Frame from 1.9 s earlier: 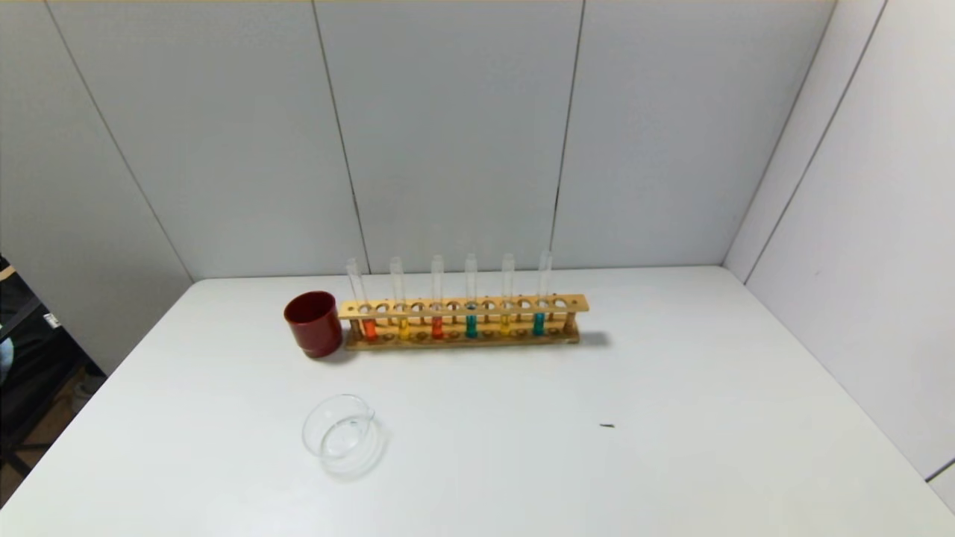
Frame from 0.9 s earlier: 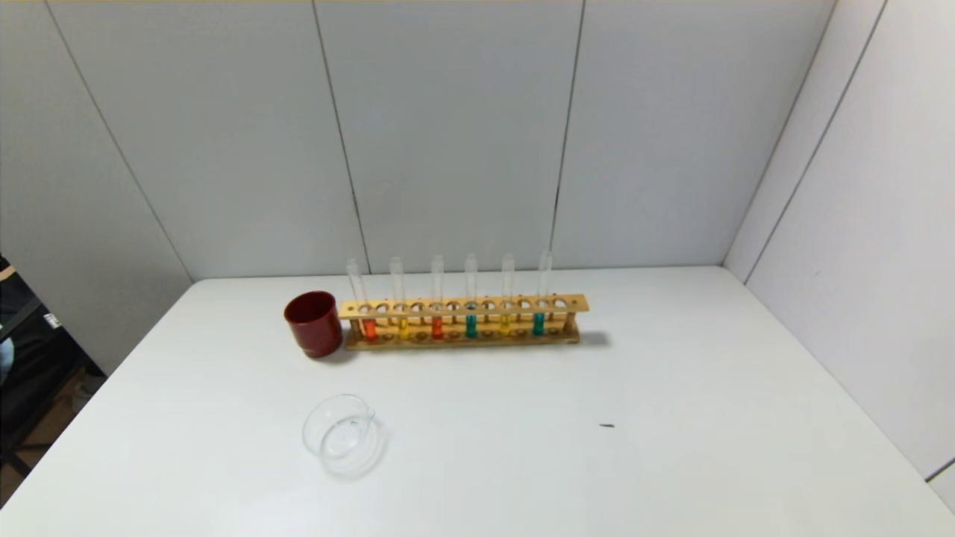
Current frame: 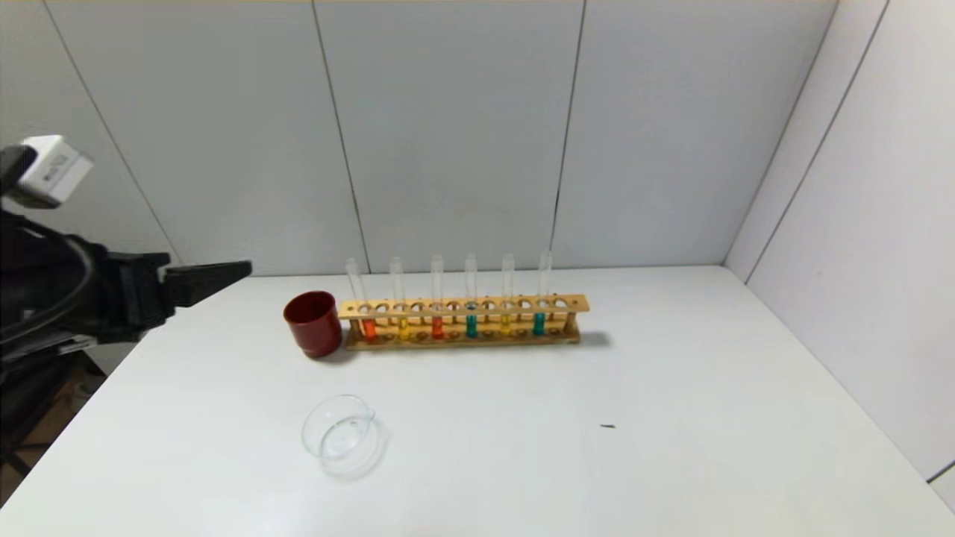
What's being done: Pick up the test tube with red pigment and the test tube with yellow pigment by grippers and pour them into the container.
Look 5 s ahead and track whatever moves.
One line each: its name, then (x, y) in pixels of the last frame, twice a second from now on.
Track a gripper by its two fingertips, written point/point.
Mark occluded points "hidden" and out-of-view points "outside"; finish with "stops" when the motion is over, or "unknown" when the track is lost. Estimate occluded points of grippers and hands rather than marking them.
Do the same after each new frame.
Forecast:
test tube with red pigment: (361, 300) (361, 300) (361, 300) (361, 300) (360, 300) (358, 294) (355, 282) (334, 283) (302, 293) (270, 303) (259, 316)
robot's left gripper: (174, 253)/(248, 258) (279, 259)/(342, 264) (316, 277)/(373, 282) (328, 280)/(383, 285) (337, 285)/(383, 290) (356, 278)/(365, 279) (355, 270)/(363, 270) (340, 231)/(350, 232) (303, 223)/(314, 224) (264, 275)/(272, 282) (267, 302)/(271, 313)

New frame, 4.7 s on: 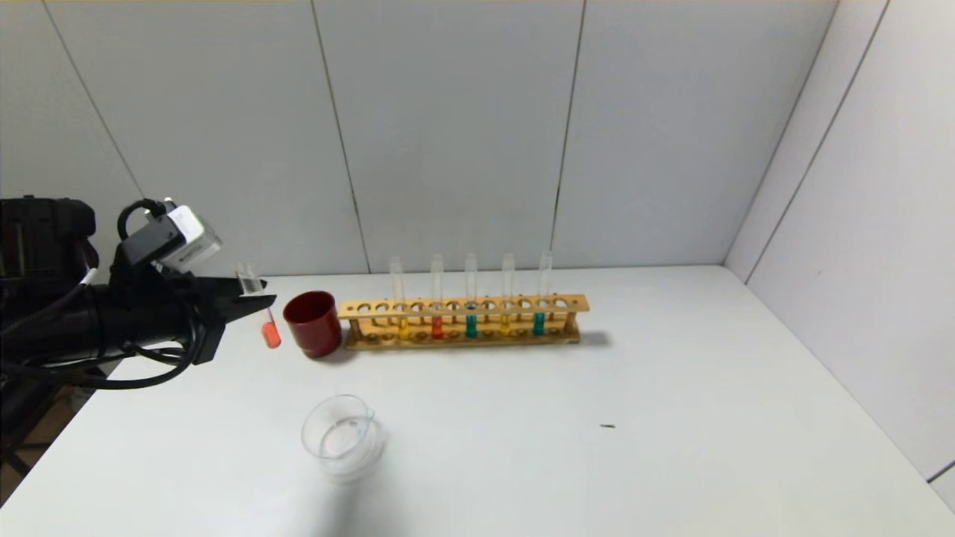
test tube with red pigment: (260, 306) (259, 321) (259, 335) (268, 342) (273, 342) (287, 349) (285, 348) (293, 348) stops
robot's left gripper: (261, 284)/(267, 292) (269, 314)/(272, 325) (272, 327)/(272, 339) (278, 326)/(278, 338) (283, 337)/(281, 349) (298, 345)/(295, 356) (296, 345)/(293, 355) (303, 345)/(299, 356) (301, 353)/(295, 362) (301, 347)/(295, 355) (303, 345)/(297, 353)

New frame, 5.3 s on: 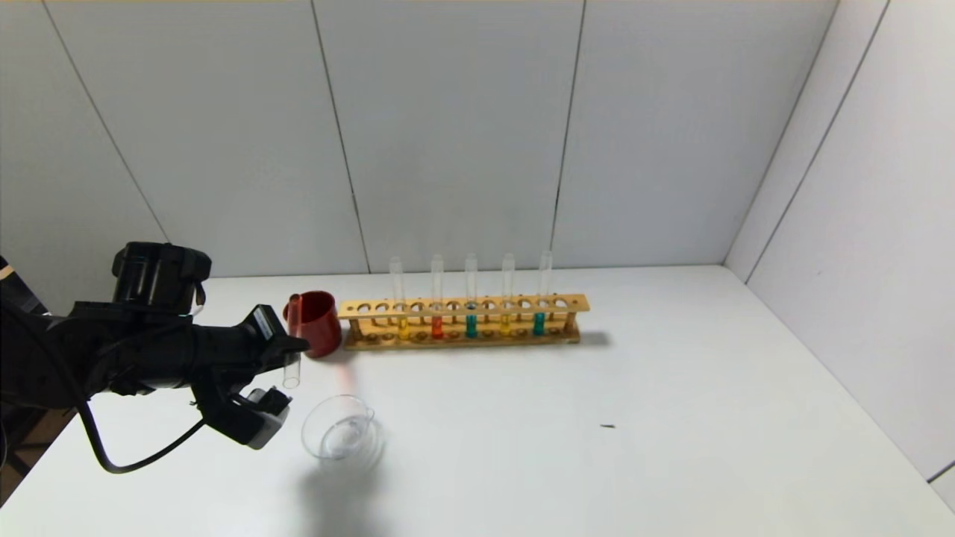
test tube with red pigment: (293, 342) (293, 337) (300, 333) (308, 328) (312, 324) (315, 322) (316, 322) (318, 311) (318, 306) (306, 308) (294, 303)
robot's left gripper: (303, 344)/(297, 352) (303, 340)/(296, 348) (314, 339)/(307, 346) (315, 326)/(308, 332) (322, 329)/(315, 335) (324, 327)/(316, 332) (324, 327)/(317, 333) (328, 327)/(320, 332) (326, 315)/(318, 320) (322, 316)/(314, 321) (280, 270)/(281, 282)

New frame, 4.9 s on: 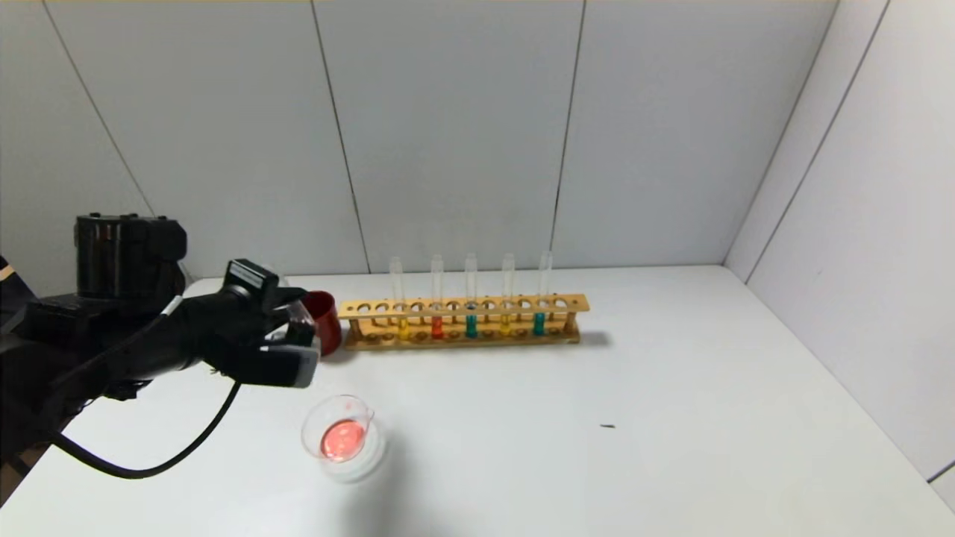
test tube with red pigment: (295, 309) (291, 287) (286, 265) (294, 270) (304, 278) (313, 285) (315, 286) (320, 301) stops
robot's left gripper: (300, 291)/(297, 302) (275, 246)/(284, 255) (284, 240)/(293, 244) (301, 252)/(309, 256) (309, 270)/(317, 273) (314, 278)/(322, 281) (315, 281)/(322, 284) (314, 289)/(324, 293) (300, 285)/(339, 300) (292, 286)/(339, 304) (284, 280)/(332, 298)

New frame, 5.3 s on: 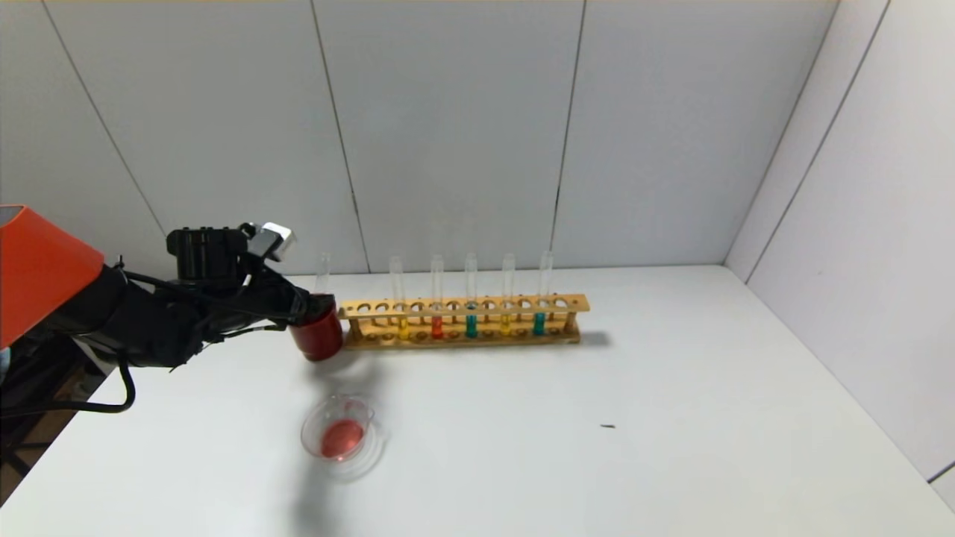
test tube with yellow pigment: (400, 298) (400, 298) (400, 298) (400, 298) (400, 298) (400, 298) (398, 295) (393, 282) (379, 266) (354, 257) (303, 293)
robot's left gripper: (279, 273)/(329, 291) (281, 246)/(334, 267) (327, 253)/(382, 265) (354, 269)/(407, 284) (367, 269)/(418, 283) (375, 278)/(423, 290) (393, 279)/(409, 284) (396, 268)/(403, 270) (386, 240)/(394, 242) (360, 229)/(369, 233) (305, 288)/(312, 297)

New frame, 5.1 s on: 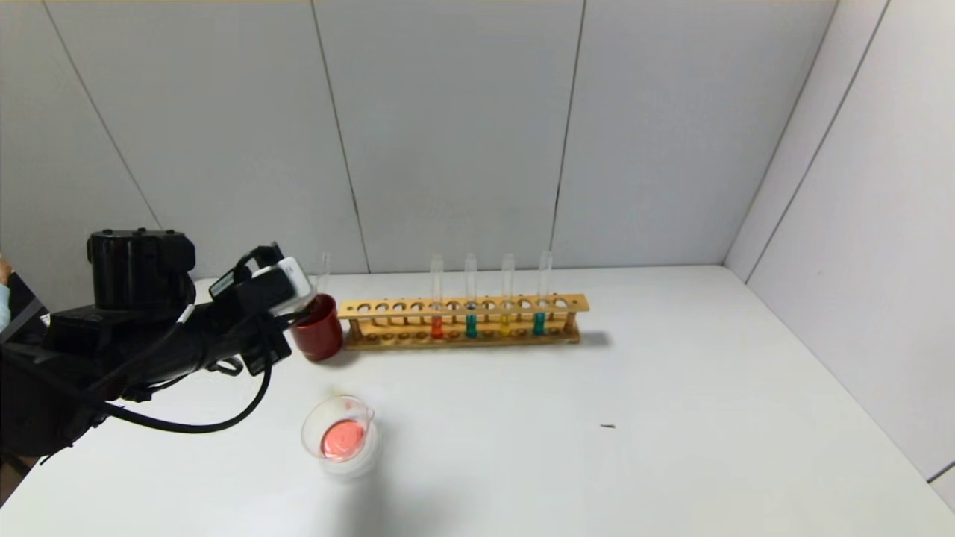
test tube with yellow pigment: (295, 298) (297, 327) (304, 339) (303, 336) (302, 333) (303, 331) (302, 327) (301, 322) (301, 319) (299, 301) (288, 263)
robot's left gripper: (302, 294)/(307, 304) (296, 311)/(297, 322) (307, 322)/(306, 332) (311, 324)/(308, 334) (313, 330)/(310, 339) (315, 335)/(310, 343) (318, 332)/(312, 340) (316, 330)/(310, 338) (313, 319)/(307, 326) (314, 312)/(308, 320) (271, 226)/(276, 236)

